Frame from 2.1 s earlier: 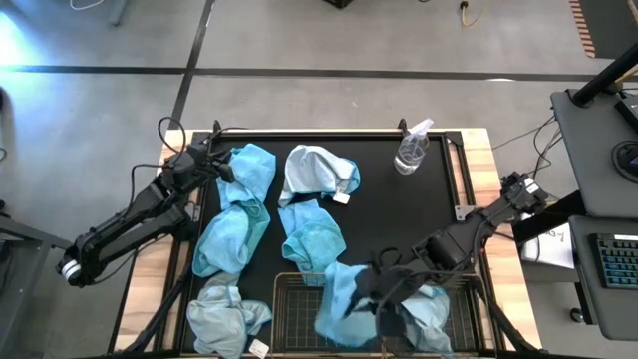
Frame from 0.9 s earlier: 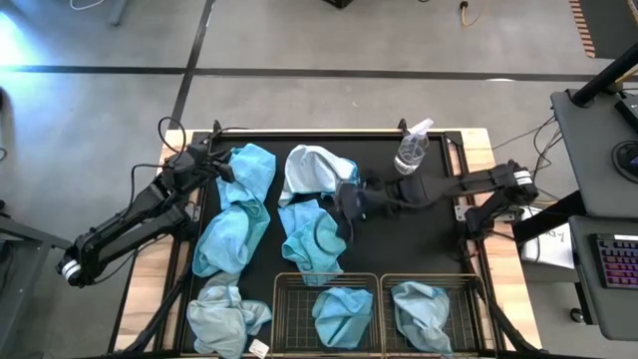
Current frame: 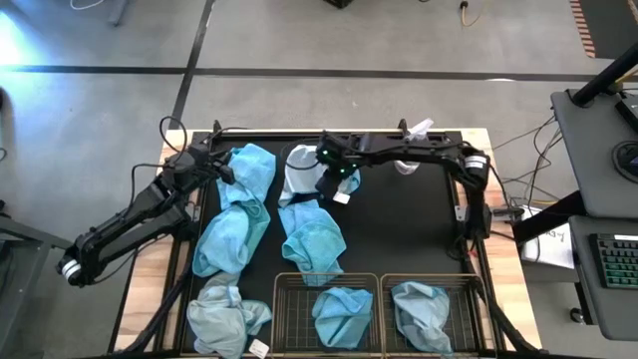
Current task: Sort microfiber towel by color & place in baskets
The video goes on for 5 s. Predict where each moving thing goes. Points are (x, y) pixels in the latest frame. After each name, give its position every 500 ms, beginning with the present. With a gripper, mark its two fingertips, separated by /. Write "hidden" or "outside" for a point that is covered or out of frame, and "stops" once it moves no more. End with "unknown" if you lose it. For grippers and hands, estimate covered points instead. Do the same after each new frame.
right gripper: (324, 166)/(330, 186) (319, 168)/(325, 189) (317, 167)/(323, 188) (315, 167)/(322, 187) (314, 168)/(322, 186) (313, 168)/(322, 184) (314, 164)/(323, 180) (315, 160)/(325, 176) (316, 156)/(328, 171) (317, 153)/(330, 167) (317, 152)/(332, 165)

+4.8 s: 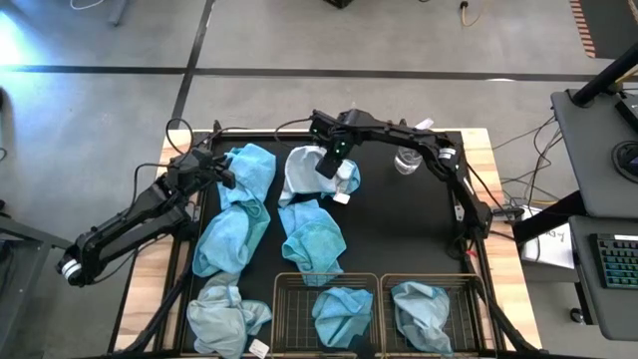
pale grey-blue towel with tag: (315, 174) (315, 174) (315, 174) (315, 174) (315, 174) (316, 175) (318, 184) (321, 193) (321, 219) (326, 246) (351, 265)
right gripper: (317, 151)/(332, 165) (317, 153)/(333, 166) (318, 156)/(334, 167) (319, 157)/(334, 167) (322, 159)/(332, 166) (326, 163)/(330, 166) (328, 165)/(331, 169) (329, 168)/(333, 171) (327, 194)/(329, 198) (338, 219)/(340, 223) (363, 245)/(365, 250)

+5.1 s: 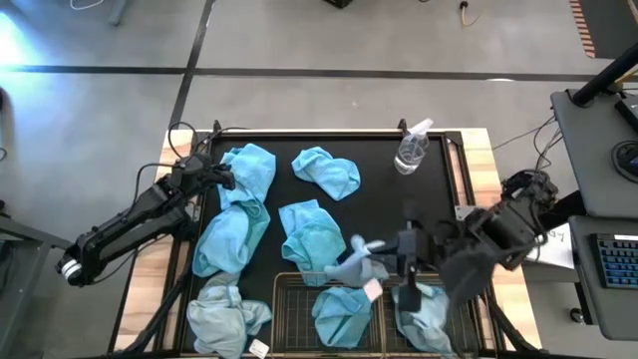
pale grey-blue towel with tag: (357, 268) (374, 289) (391, 307) (411, 311) (427, 310) (421, 302) (416, 306) (418, 311) (423, 310) stops
right gripper: (369, 250)/(370, 255) (395, 282)/(395, 287) (422, 309)/(420, 315) (452, 310)/(451, 317) (469, 303)/(469, 310) (455, 301)/(455, 308) (444, 303)/(444, 309) (442, 305)/(442, 314) (437, 301)/(441, 323) (428, 285)/(434, 314) (403, 249)/(408, 277)

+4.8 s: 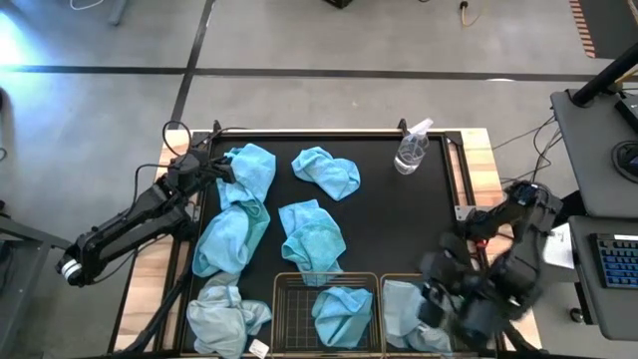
left gripper: (232, 159)/(217, 151) (232, 159)/(217, 151) (232, 159)/(217, 151) (232, 159)/(217, 151) (232, 160)/(217, 152) (232, 165)/(219, 157) (234, 167)/(220, 159) (235, 171)/(223, 163) (239, 172)/(226, 165) stops
right gripper: (421, 271)/(427, 300) (376, 214)/(381, 241) (351, 168)/(355, 189) (341, 140)/(348, 160) (326, 152)/(338, 170) (318, 164)/(331, 179) (312, 168)/(325, 183) (313, 164)/(330, 177) (317, 165)/(336, 175) stops

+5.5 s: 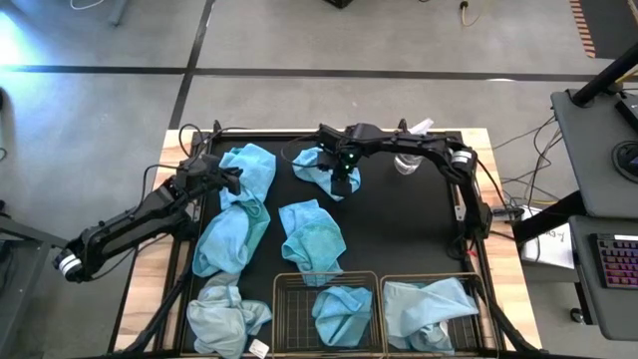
right gripper: (318, 166)/(339, 176) (318, 167)/(339, 177) (320, 166)/(339, 177) (320, 171)/(339, 181) (319, 175)/(337, 186) (319, 179)/(337, 188) (321, 184)/(340, 191) (320, 182)/(338, 189) (320, 181)/(337, 188) (320, 181)/(335, 187) (322, 181)/(332, 186)

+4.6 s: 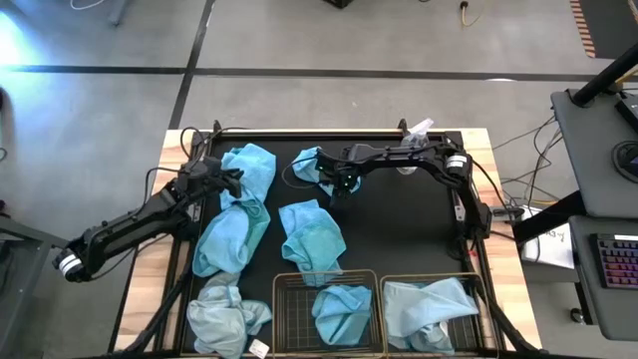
blue microfiber towel: (328, 173) (328, 173) (328, 173) (327, 172) (321, 167) (309, 178) (294, 212) (302, 248) (326, 279) (334, 301) (324, 308)
right gripper: (320, 181)/(335, 186) (323, 182)/(331, 185) (323, 180)/(328, 184) (322, 178)/(326, 181) (321, 175)/(325, 178) (312, 174)/(315, 177) (308, 191)/(310, 196) (317, 228)/(318, 233) (327, 268)/(331, 273) (330, 301)/(334, 306) (323, 313)/(327, 319)

